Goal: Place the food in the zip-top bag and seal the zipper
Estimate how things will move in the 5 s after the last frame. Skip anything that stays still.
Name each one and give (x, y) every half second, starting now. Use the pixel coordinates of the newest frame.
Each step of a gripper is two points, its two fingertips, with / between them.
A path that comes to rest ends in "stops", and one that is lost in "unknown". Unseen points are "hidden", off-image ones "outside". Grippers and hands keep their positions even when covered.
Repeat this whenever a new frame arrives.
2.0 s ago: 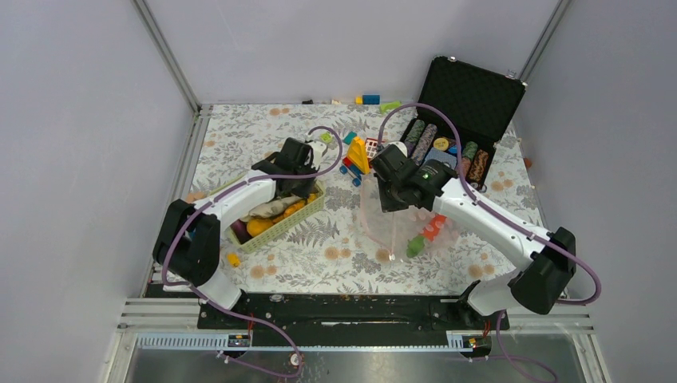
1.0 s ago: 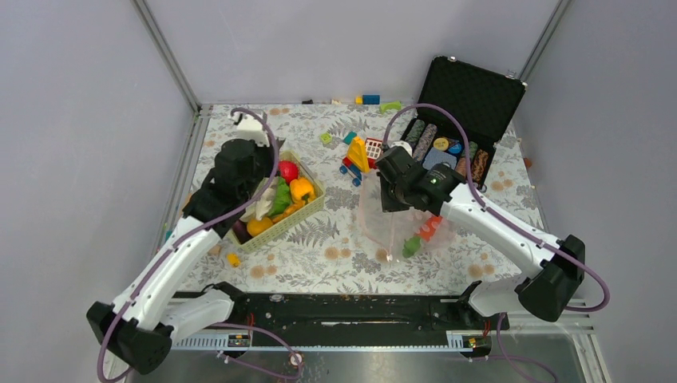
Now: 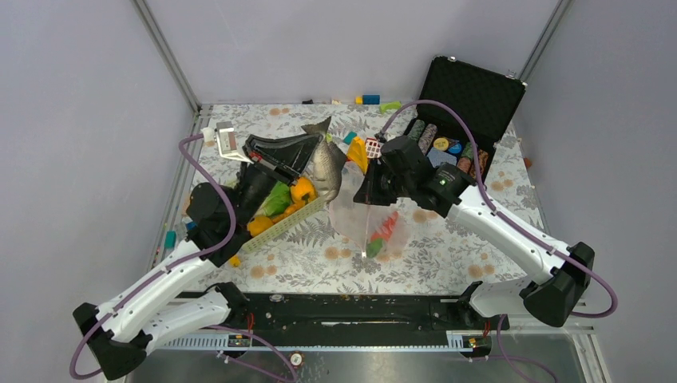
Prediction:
grey toy fish: (326, 163) (335, 171) (350, 194) (360, 210) (363, 215) (365, 218) (361, 224) (363, 224) (388, 224) (404, 234) (379, 220)
clear zip-top bag: (369, 215) (358, 212) (359, 201) (357, 197) (356, 198) (358, 201) (357, 206) (362, 205) (382, 199) (397, 210) (394, 207)
toy carrot with green top: (383, 234) (368, 231) (367, 226) (365, 223) (367, 219) (367, 219) (362, 219) (364, 215) (384, 208) (407, 217) (417, 223)
robot's left gripper: (319, 132)/(320, 133) (330, 143)/(331, 143) (345, 169)/(346, 170) (342, 181)/(372, 193) (321, 179)/(354, 182) (321, 191)/(350, 191) (338, 193)/(339, 193) (344, 192)/(344, 192) (352, 176)/(353, 176) (355, 184)/(372, 190) (304, 172)/(335, 177)
robot's right gripper: (355, 199)/(355, 199) (350, 193)/(350, 193) (359, 185)/(359, 185) (362, 183)/(362, 183) (365, 186)/(365, 186) (365, 188)/(365, 188) (377, 202)/(379, 202) (378, 220)/(384, 220) (413, 204)/(413, 204) (421, 218)/(421, 218) (396, 203)/(396, 203)

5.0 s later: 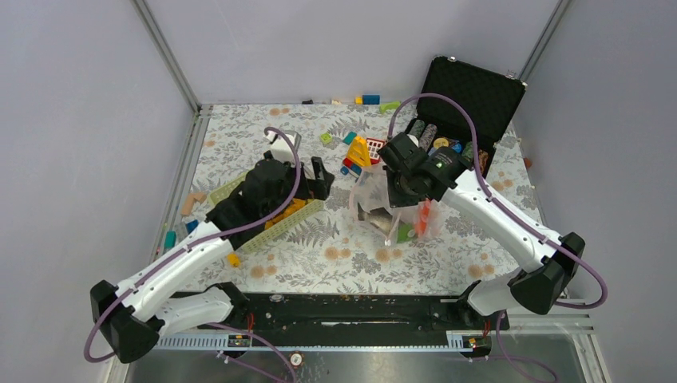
toy carrot with green top: (417, 223) (419, 224) (420, 225) (420, 225) (420, 225) (419, 225) (418, 224) (405, 224) (398, 225) stops
lumpy orange toy food piece: (288, 211) hidden hidden hidden hidden hidden (324, 186) (359, 194) (354, 187) (372, 195) (398, 217)
robot's left gripper: (303, 172)/(334, 177) (279, 201)/(310, 203) (279, 205)/(300, 207) (284, 208)/(293, 209) (282, 200)/(287, 200) (272, 181)/(278, 181) (303, 184)/(307, 187) (345, 194)/(348, 196) (338, 192)/(342, 192) (352, 189)/(367, 189) (331, 183)/(360, 186)
robot's right gripper: (396, 203)/(396, 203) (396, 209)/(396, 209) (399, 210)/(399, 210) (400, 209)/(400, 209) (400, 210)/(400, 210) (398, 209)/(398, 209) (394, 208)/(394, 208) (384, 200)/(384, 200) (381, 197)/(381, 197) (379, 192)/(379, 192) (386, 191)/(386, 191)

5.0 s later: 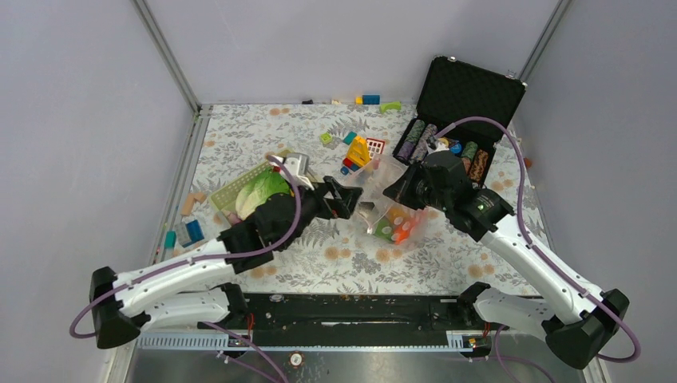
toy carrot with green top: (397, 230) (405, 230) (410, 230) stops
lumpy orange toy food piece: (398, 217) (406, 218) stops
yellow bell pepper: hidden (301, 193) (301, 192) (301, 192) (301, 193) (302, 193) (301, 191) (296, 183) (289, 172) (338, 178) (376, 199)
robot's left gripper: (332, 184)/(360, 187) (285, 173)/(316, 168) (280, 182)/(307, 173) (282, 189)/(308, 180) (286, 193)/(310, 185) (291, 193)/(312, 185) (291, 192)/(312, 185) (284, 180)/(303, 173) (276, 174)/(294, 167) (322, 176)/(334, 178) (364, 195)/(372, 203)
robot's right gripper: (385, 191)/(385, 191) (393, 193)/(393, 193) (396, 195)/(396, 195) (398, 195)/(398, 195) stops

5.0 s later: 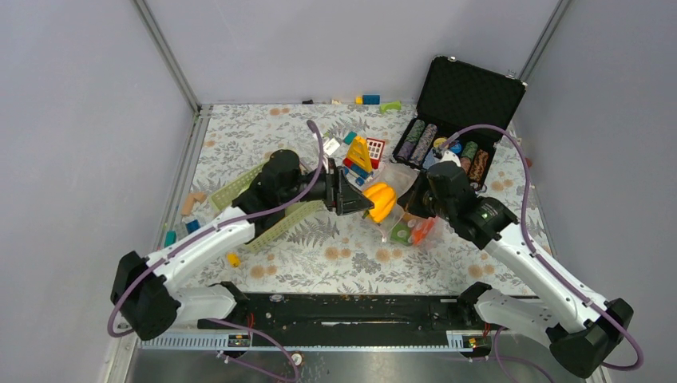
yellow bell pepper: (379, 201) (384, 198) (394, 204) (415, 222) stops
robot's left gripper: (365, 196)/(373, 203) (372, 190)/(384, 194) (376, 191)/(396, 198) (355, 180)/(377, 189) (277, 178)/(307, 169) (249, 209)/(277, 192) (249, 216)/(277, 199) (253, 220)/(280, 205) (254, 226)/(281, 212) (261, 228)/(286, 217) (260, 224)/(285, 214)

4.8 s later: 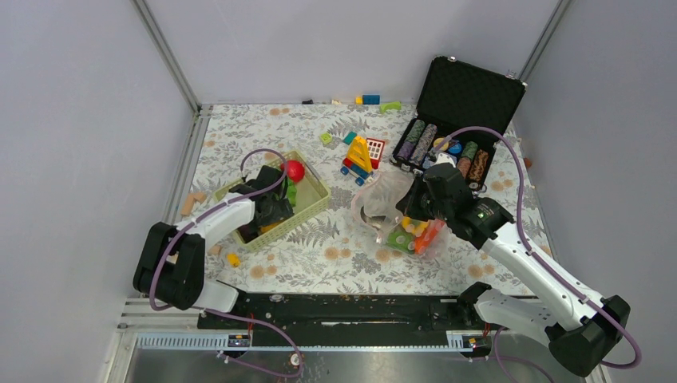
oval orange-yellow toy fruit: (271, 221) (270, 212) (269, 200) (322, 190) (367, 202) (376, 198) (376, 207) (390, 217) stops
robot's left gripper: (261, 227)/(286, 217) (259, 220)/(284, 208) (257, 199)/(281, 185) (312, 171)/(329, 173) (364, 193)/(377, 209) (372, 193)/(388, 205) (372, 186)/(395, 192) (369, 192)/(397, 199) (312, 167)/(342, 169) (258, 175)/(289, 175) (261, 182)/(289, 188)

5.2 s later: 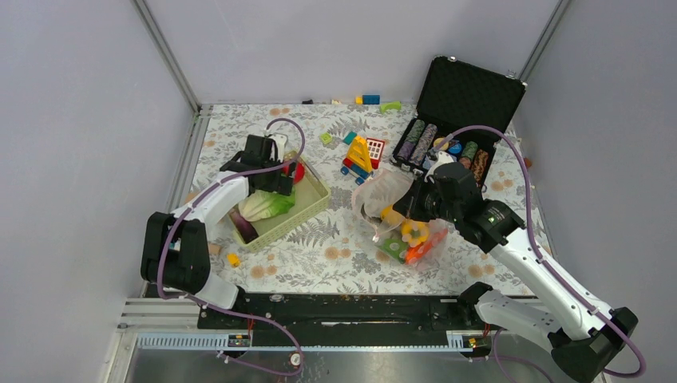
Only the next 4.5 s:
grey toy fish: (379, 221) (379, 220) (380, 219) (380, 219) (380, 219) (357, 229) (357, 235) (361, 239) stops
clear zip-top bag: (399, 218) (399, 217) (400, 216) (400, 216) (400, 216) (369, 218) (365, 220) (369, 222) stops
toy carrot with green top: (413, 249) (413, 248) (413, 248) (413, 248) (413, 248) (381, 250) stops
yellow bell pepper: (415, 233) (415, 232) (416, 231) (416, 231) (416, 231) (379, 226) (369, 224) (371, 224) stops
oval orange-yellow toy fruit: (392, 216) (392, 215) (394, 214) (394, 214) (394, 215) (362, 215) (355, 217) (357, 219) stops
green toy lettuce: (267, 205) (262, 206) (262, 204) (259, 195) (259, 176) (283, 159) (295, 156) (309, 158) (360, 177) (383, 196)
robot's left gripper: (260, 181)/(288, 188) (255, 186)/(284, 191) (266, 190)/(271, 191) (259, 181)/(261, 181) (250, 168)/(252, 168) (276, 156)/(278, 156) (286, 156)/(287, 157) (298, 159)/(300, 160) (358, 177)/(357, 180) (377, 197)/(377, 199)
robot's right gripper: (395, 206)/(395, 206) (395, 205)/(395, 205) (396, 204)/(396, 204) (396, 204)/(396, 204) (396, 204)/(396, 204) (379, 206)/(379, 206) (386, 211)/(391, 211) (395, 208)/(395, 208) (391, 208)/(391, 208) (389, 206)/(389, 206)

